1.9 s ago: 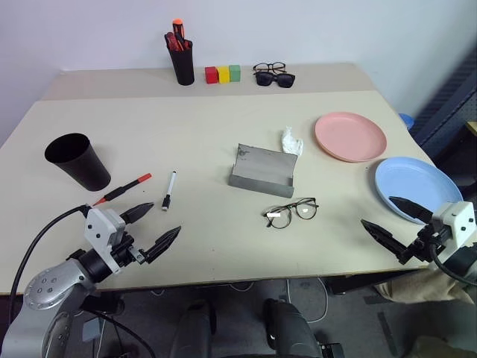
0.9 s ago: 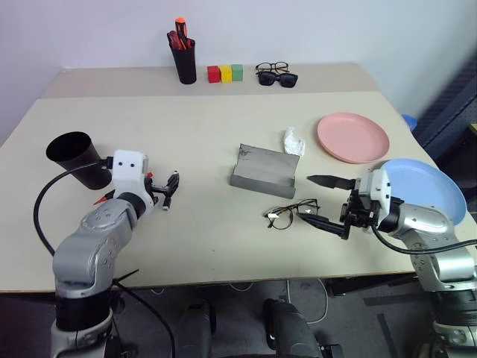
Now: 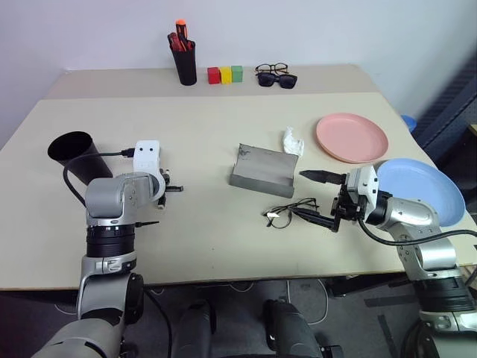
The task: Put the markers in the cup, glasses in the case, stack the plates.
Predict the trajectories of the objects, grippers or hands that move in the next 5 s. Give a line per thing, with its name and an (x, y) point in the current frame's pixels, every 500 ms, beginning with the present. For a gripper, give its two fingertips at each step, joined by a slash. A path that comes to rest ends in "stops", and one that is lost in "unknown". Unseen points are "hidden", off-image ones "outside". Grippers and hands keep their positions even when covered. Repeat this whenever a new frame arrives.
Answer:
white marker with black cap: (165, 189) (170, 136) (122, 112) (66, 108) hidden (73, 161) hidden hidden hidden (73, 161) hidden
red and black marker: hidden hidden (122, 189) (122, 189) (122, 189) (122, 189) (121, 189) (118, 181) (94, 91) (59, 86) (55, 118)
left gripper: (159, 179)/(168, 179) (166, 129)/(175, 129) (117, 103)/(126, 103) (59, 95)/(68, 95) (58, 107)/(93, 108) (105, 160)/(133, 170) (123, 181)/(144, 191) (119, 172)/(125, 175) (87, 74)/(95, 74) (46, 65)/(54, 63) (41, 98)/(49, 96)
right gripper: (289, 208)/(299, 172) (281, 194)/(292, 159) (275, 192)/(287, 158) (273, 193)/(284, 159) (276, 187)/(287, 154) (275, 183)/(288, 151) (283, 190)/(297, 158) (284, 191)/(299, 159) (272, 178)/(287, 146) (259, 176)/(273, 144) (252, 182)/(263, 148)

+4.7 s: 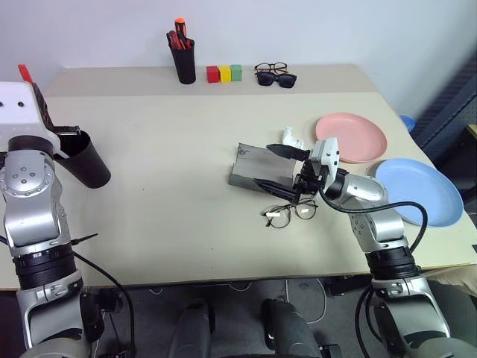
red and black marker: (42, 106) (63, 125) (87, 154) (90, 153) (92, 153) (92, 153) (92, 153) (92, 153) (92, 153) (91, 153) (86, 155)
gray glasses case: (262, 172) (262, 172) (263, 171) (267, 171) (268, 171) (266, 171) (262, 174) (259, 181) (254, 179) (250, 177) (245, 176)
left gripper: (27, 85)/(35, 83) (51, 107)/(59, 105) (76, 128)/(106, 130) (180, 143)/(193, 158) (238, 158)/(240, 179) (248, 176)/(250, 190) (245, 186)/(247, 191) (241, 195)/(242, 200) (237, 193)/(239, 202) (234, 186)/(237, 211) (225, 195)/(226, 222)
right gripper: (253, 179)/(266, 146) (251, 184)/(262, 150) (261, 192)/(274, 158) (300, 211)/(319, 182) (331, 227)/(358, 202) (336, 228)/(365, 205) (326, 223)/(353, 199) (320, 223)/(344, 198) (315, 221)/(337, 194) (310, 223)/(329, 194) (291, 224)/(298, 190)

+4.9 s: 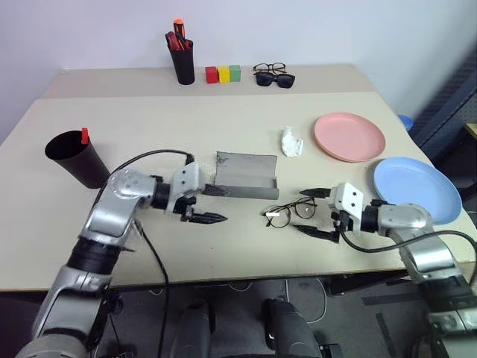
round thin-framed glasses: (291, 213) (291, 213) (290, 212) (290, 211) (291, 210) (290, 207) (290, 205) (291, 205) (290, 205) (288, 203) (285, 195)
left gripper: (228, 192)/(227, 219) (213, 209)/(218, 234) (209, 212)/(215, 237) (206, 214)/(212, 239) (203, 216)/(210, 242) (204, 215)/(211, 240) (204, 214)/(211, 239) (203, 215)/(210, 240) (202, 217)/(210, 242) (202, 218)/(210, 242) (203, 214)/(212, 239)
right gripper: (291, 225)/(299, 192) (291, 219)/(294, 186) (292, 213)/(293, 189) (290, 209)/(289, 196) (288, 206)/(287, 203) (289, 208)/(288, 205) (290, 206)/(288, 197) (288, 201)/(286, 190) (290, 202)/(288, 190) (290, 200)/(288, 190) (289, 195)/(288, 191)

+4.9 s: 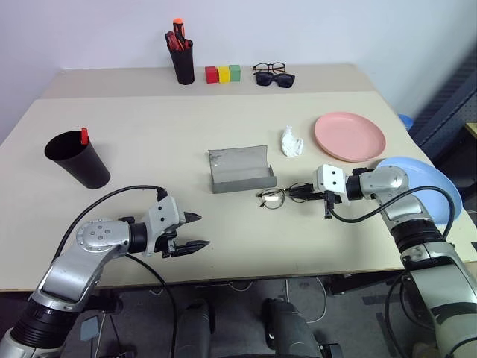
round thin-framed glasses: (285, 195) (285, 195) (284, 193) (283, 192) (281, 191) (277, 188) (275, 188) (274, 187) (270, 189) (269, 189) (267, 192)
left gripper: (202, 218)/(210, 242) (208, 198)/(218, 223) (208, 201)/(216, 226) (207, 204)/(216, 229) stops
right gripper: (289, 195)/(288, 191) (286, 194)/(285, 191) (287, 194)/(285, 185) (284, 197)/(283, 179) (281, 199)/(281, 183) (282, 195)/(284, 192) (284, 185)/(282, 180) (286, 174)/(281, 168) (294, 176)/(293, 173) (295, 172)/(295, 170) (290, 182)/(290, 180)

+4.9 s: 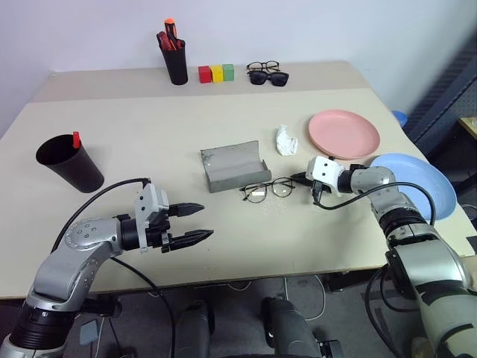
gray glasses case: (234, 167) (234, 167) (234, 167) (234, 167) (234, 167) (234, 167) (234, 167) (234, 169) (238, 172) (242, 176) (244, 177)
round thin-framed glasses: (268, 189) (262, 201) (262, 201) (262, 201) (259, 201) (256, 201) (249, 168) (236, 159) (239, 172) (247, 180) (247, 182)
left gripper: (205, 207)/(214, 231) (208, 203)/(217, 227) (206, 201)/(215, 226) (197, 205)/(206, 229) (196, 205)/(205, 229) (195, 205)/(205, 229) (195, 205)/(204, 229) (192, 207)/(203, 231) (191, 209)/(202, 233) (190, 210)/(201, 233) (185, 206)/(196, 229)
right gripper: (291, 178)/(291, 176) (289, 198)/(289, 195) (273, 180)/(279, 155) (268, 207)/(274, 182) (265, 205)/(268, 191) (262, 204)/(262, 201) (252, 177)/(252, 173) (239, 167)/(239, 164) (242, 178)/(242, 175) (250, 185)/(251, 182) (249, 183)/(251, 168)

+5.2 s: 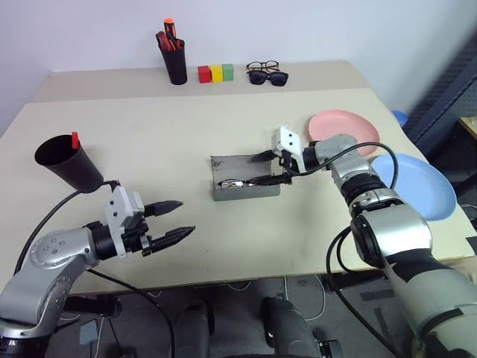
red and black marker: (78, 159) (86, 155) (87, 155) (92, 153) (92, 153) (92, 153) (89, 154) (86, 155) (85, 156) (83, 157) (78, 159)
gray glasses case: (244, 177) (249, 177) (252, 177) (254, 177) (259, 189) (259, 189) (258, 189) (256, 189) stops
blue plate: (411, 186) (419, 190) (420, 191) (426, 194) (426, 194) (426, 194) (429, 196) (433, 199) (399, 167) (361, 132) (347, 132)
left gripper: (183, 203)/(195, 227) (184, 165)/(196, 183) (197, 141)/(198, 144) (226, 133)/(228, 135) (241, 180)/(242, 183) (268, 163)/(269, 166) (274, 169)/(279, 189) (279, 163)/(290, 193) (267, 164)/(282, 192) (255, 166)/(273, 192) (244, 167)/(262, 195)
right gripper: (247, 181)/(251, 159) (324, 215)/(332, 189) (349, 225)/(369, 201) (337, 222)/(357, 197) (329, 211)/(350, 186) (370, 204)/(399, 192) (385, 207)/(404, 200) (390, 201)/(397, 199) (362, 174)/(369, 170) (327, 147)/(333, 142) (281, 136)/(296, 127)

